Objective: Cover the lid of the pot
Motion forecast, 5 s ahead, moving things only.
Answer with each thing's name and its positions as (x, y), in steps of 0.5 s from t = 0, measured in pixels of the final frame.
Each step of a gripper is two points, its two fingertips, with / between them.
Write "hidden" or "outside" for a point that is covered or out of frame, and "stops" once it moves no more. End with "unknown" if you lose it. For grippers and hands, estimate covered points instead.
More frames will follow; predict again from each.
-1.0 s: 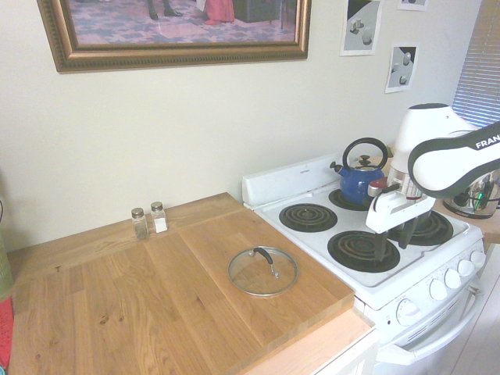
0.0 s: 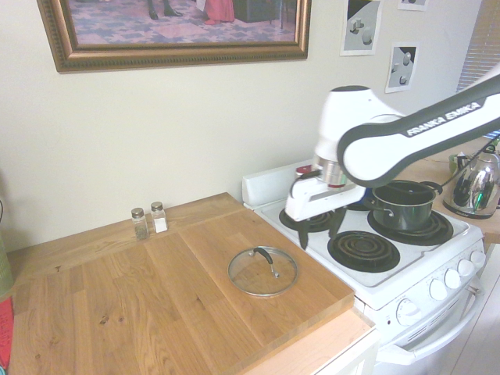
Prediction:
glass pot lid: (263, 271) (263, 271) (263, 271) (263, 271) (263, 271) (263, 271) (263, 271) (263, 269) (300, 214) (361, 187) (395, 179)
robot gripper: (304, 249)/(331, 237) (285, 254)/(313, 241) (266, 258)/(294, 245) (252, 264)/(279, 249) (256, 273)/(281, 257) (259, 272)/(279, 259) (263, 268)/(274, 263) (265, 265)/(273, 261) (303, 208)/(310, 205) (363, 181)/(370, 178) (397, 173)/(403, 171)

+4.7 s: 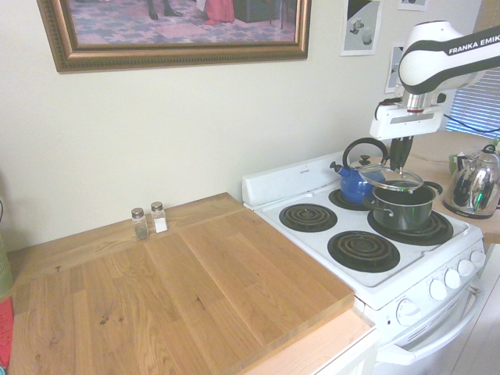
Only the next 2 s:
glass pot lid: (391, 177) (398, 182) (405, 188) (404, 191) (403, 191)
robot gripper: (393, 170)/(400, 168) (400, 176)/(406, 174) (407, 181)/(412, 180) (404, 187)/(410, 185) (403, 187)/(409, 185)

